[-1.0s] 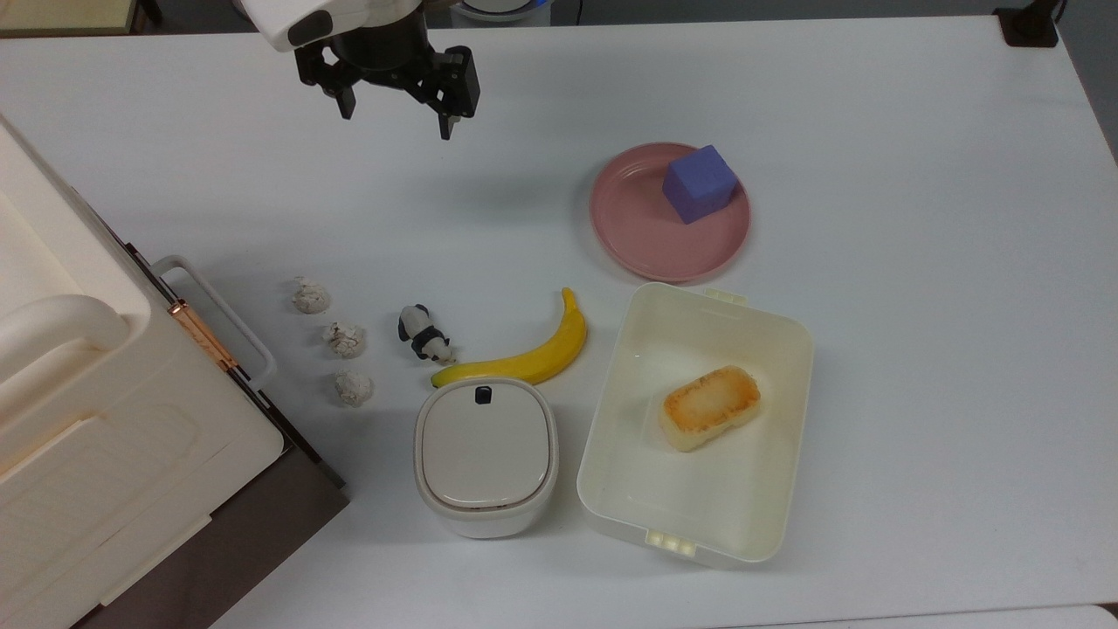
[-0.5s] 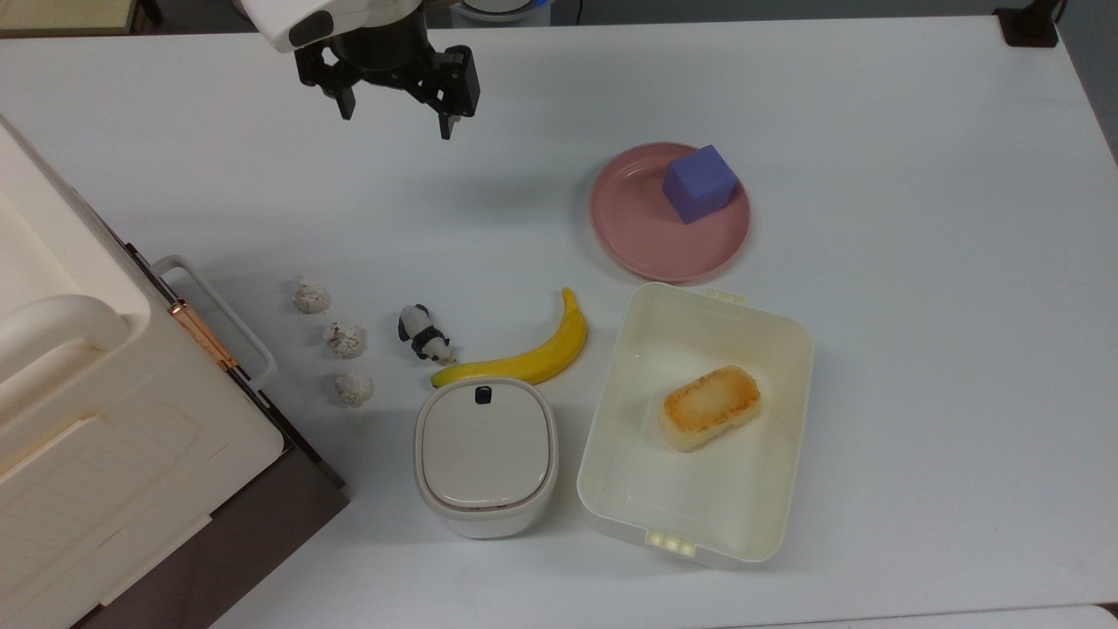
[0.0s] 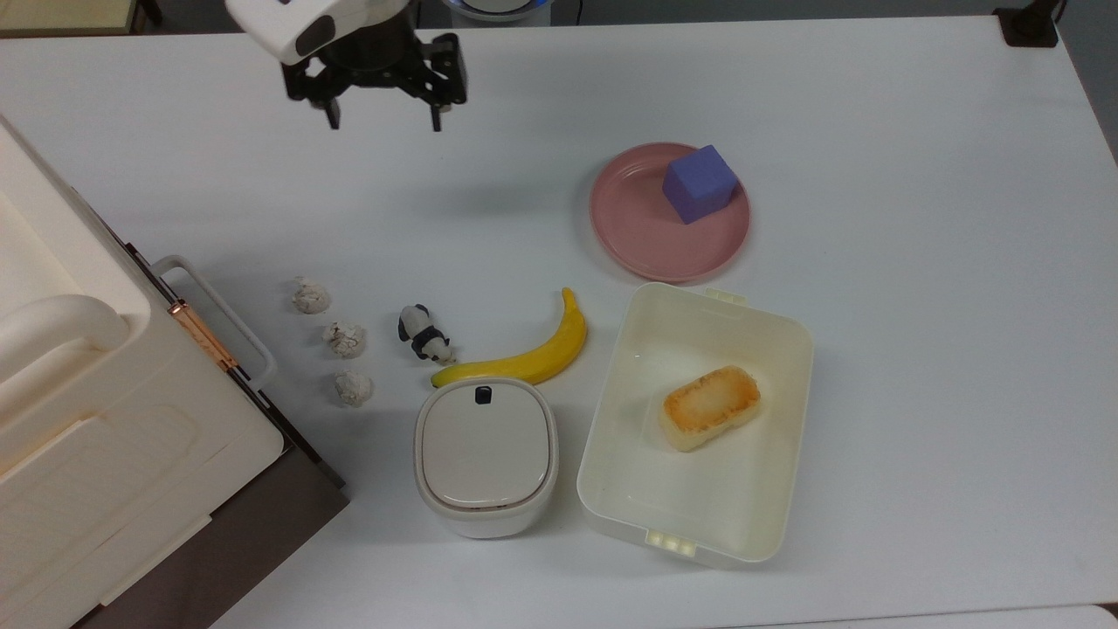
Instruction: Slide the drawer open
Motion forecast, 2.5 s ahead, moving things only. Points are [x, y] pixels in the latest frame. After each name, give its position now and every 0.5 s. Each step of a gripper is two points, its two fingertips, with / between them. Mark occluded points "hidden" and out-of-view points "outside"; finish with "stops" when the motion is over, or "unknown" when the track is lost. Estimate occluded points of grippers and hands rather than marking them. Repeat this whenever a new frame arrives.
brown drawer with white handle: [133, 395] [133, 395] [133, 395] [133, 395] [177, 363] [203, 345]
gripper: [340, 124]/[432, 126] [226, 176]/[318, 155] [218, 289]/[296, 271] [221, 337]/[282, 323] [275, 310]/[299, 303] [367, 243]/[388, 233]

